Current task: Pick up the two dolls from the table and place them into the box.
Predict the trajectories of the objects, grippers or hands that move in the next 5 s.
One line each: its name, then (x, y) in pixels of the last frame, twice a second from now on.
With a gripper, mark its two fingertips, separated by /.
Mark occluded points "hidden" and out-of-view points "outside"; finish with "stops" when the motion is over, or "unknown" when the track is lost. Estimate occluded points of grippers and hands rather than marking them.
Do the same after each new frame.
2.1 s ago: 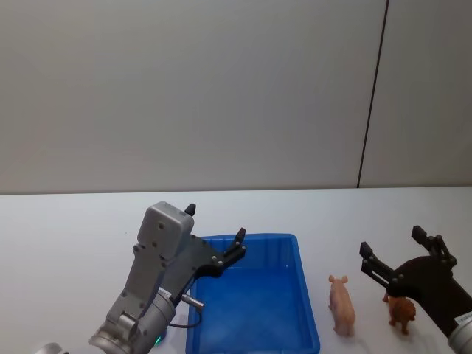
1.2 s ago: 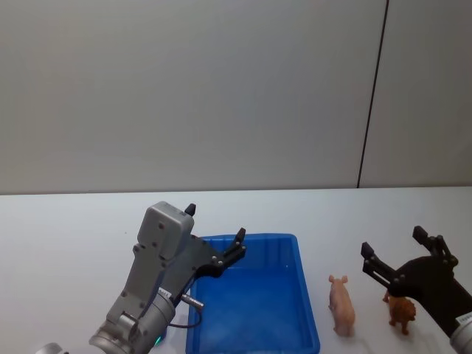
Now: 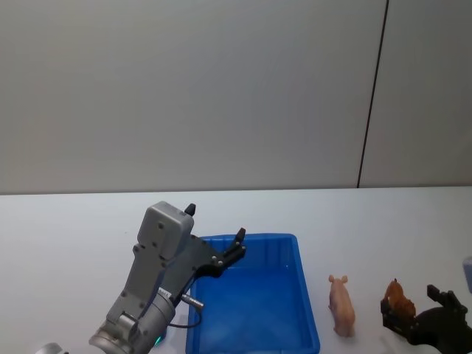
brown toy lion: (400, 306) (400, 306) (400, 299) (379, 259) (327, 241) (283, 295) (270, 314) (268, 318) stops
robot's right gripper: (383, 305)/(427, 289) (388, 312)/(421, 301) (394, 305)/(412, 300) (377, 268)/(395, 261) (325, 246)/(343, 236) (265, 265)/(287, 250) (264, 273)/(301, 247) (306, 272)/(346, 251) (333, 294)/(374, 276) (332, 314)/(369, 299) (334, 316)/(354, 309)

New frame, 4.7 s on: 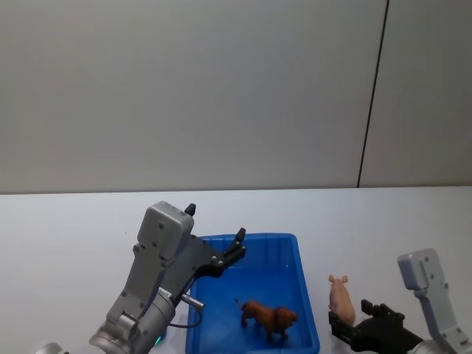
pink toy pig: (341, 305) (342, 299) (335, 262) (303, 231) (281, 286) (287, 301) stops
robot's left gripper: (192, 207)/(239, 231) (192, 207)/(239, 231) (192, 207)/(239, 231) (192, 207)/(239, 231) (192, 207)/(239, 231) (192, 207)/(239, 231) (192, 207)/(239, 231) (178, 215)/(226, 237) (141, 249)/(190, 264) (134, 274)/(181, 288) (134, 293)/(179, 307)
robot's right gripper: (331, 317)/(361, 305) (338, 312)/(353, 306) (334, 280)/(350, 273) (301, 249)/(316, 240) (258, 265)/(283, 247) (269, 270)/(305, 245) (308, 267)/(346, 244) (327, 267)/(366, 244) (333, 267)/(372, 244) stops

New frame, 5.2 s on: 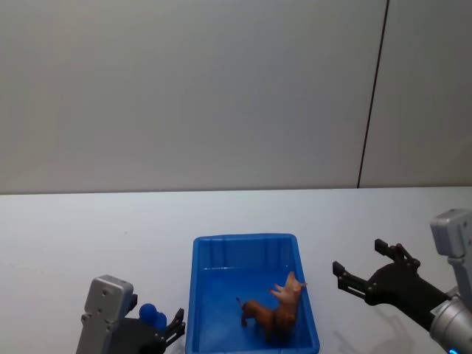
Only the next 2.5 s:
blue toy figure: (153, 323) (153, 322) (153, 319) (160, 275) (208, 246) (274, 281)
robot's left gripper: (134, 298)/(178, 313) (139, 307)/(178, 321) (144, 309)/(168, 318) (149, 265)/(168, 272) (188, 220)/(217, 235) (235, 203)/(277, 230)

